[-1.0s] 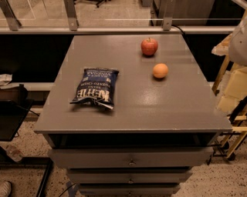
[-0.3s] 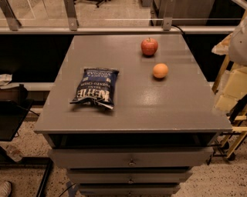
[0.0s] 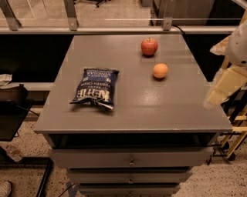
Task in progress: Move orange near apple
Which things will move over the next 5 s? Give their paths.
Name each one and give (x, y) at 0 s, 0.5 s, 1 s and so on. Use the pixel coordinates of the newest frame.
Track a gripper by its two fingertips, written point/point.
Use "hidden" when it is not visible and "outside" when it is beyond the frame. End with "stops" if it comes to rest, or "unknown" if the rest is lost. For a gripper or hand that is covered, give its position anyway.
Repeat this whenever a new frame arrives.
orange: (161, 71) (161, 71) (161, 71) (161, 71) (161, 71) (161, 71) (161, 71) (160, 72) (169, 69) (173, 65) (177, 60)
robot gripper: (207, 105)/(211, 50) (182, 92)/(197, 49) (163, 80)/(184, 45) (151, 80)/(172, 48) (146, 81)/(165, 51) (144, 81)/(163, 54) (147, 81)/(163, 59) (153, 80)/(162, 66) (164, 77)/(170, 64) (167, 72)/(174, 60) (171, 68)/(178, 56)

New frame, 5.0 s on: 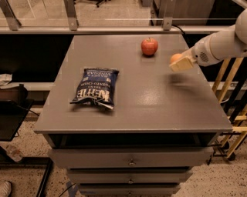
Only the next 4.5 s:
orange: (177, 60) (173, 55) (169, 50) (165, 51) (163, 52) (163, 53) (163, 54) (163, 56) (161, 57) (161, 54)
robot gripper: (171, 68)/(178, 56) (167, 62)/(173, 51) (164, 55)/(168, 46) (159, 56)/(164, 47) (157, 57)/(163, 47) (156, 58)/(163, 47) (153, 60)/(165, 45) (151, 61)/(167, 43) (152, 62)/(170, 42) (156, 62)/(173, 41)

